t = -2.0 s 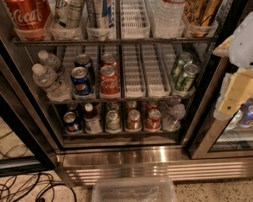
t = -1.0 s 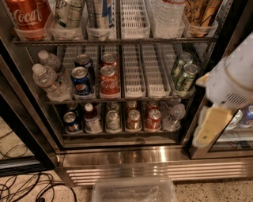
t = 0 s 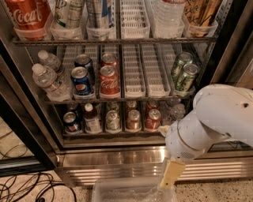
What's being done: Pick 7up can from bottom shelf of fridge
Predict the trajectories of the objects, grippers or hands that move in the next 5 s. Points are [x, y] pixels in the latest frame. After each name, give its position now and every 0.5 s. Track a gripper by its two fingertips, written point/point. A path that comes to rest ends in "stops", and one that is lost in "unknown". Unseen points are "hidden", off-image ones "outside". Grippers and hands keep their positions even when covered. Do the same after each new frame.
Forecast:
robot gripper: [159, 129]/[163, 189] [156, 132]/[159, 191] [149, 141]/[147, 198] [140, 138]/[136, 190] [131, 134]/[125, 181] [130, 134]/[123, 181] [129, 134]/[118, 181] [129, 132]/[110, 175] [133, 127]/[106, 165] [132, 128]/[101, 161] [129, 131]/[96, 161]

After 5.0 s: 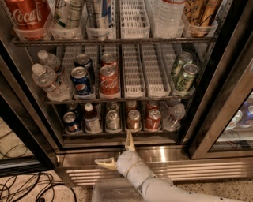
robot gripper: [129, 131]/[96, 161] [131, 132]/[97, 160] [131, 131]/[96, 158] [130, 130]/[97, 154] [126, 128]/[99, 147] [125, 127]/[100, 142] [125, 125]/[101, 139] [122, 125]/[102, 136] [121, 123]/[103, 133] [121, 123]/[103, 131] [121, 122]/[102, 130]

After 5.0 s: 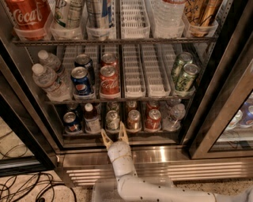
7up can: [113, 109] [113, 109] [113, 109] [113, 109] [113, 109] [113, 109] [113, 109] [113, 109] [113, 110] [113, 112] [113, 117]
robot gripper: [121, 122]/[102, 130] [122, 120]/[103, 127] [122, 118]/[103, 124] [122, 116]/[103, 122] [122, 116]/[104, 121] [121, 116]/[104, 121] [121, 116]/[104, 121] [121, 116]/[104, 121] [121, 115]/[103, 121] [122, 116]/[104, 122] [124, 118]/[105, 125]

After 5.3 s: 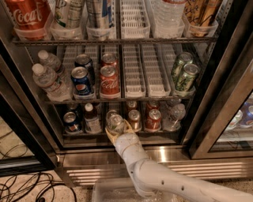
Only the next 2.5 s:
7up can: [117, 124] [118, 125] [119, 126] [122, 127] [133, 130] [133, 134]
robot gripper: [125, 120]/[106, 128] [126, 121]/[107, 130] [126, 121]/[107, 130] [130, 122]/[111, 132] [142, 125]/[123, 135] [141, 128]/[123, 142]

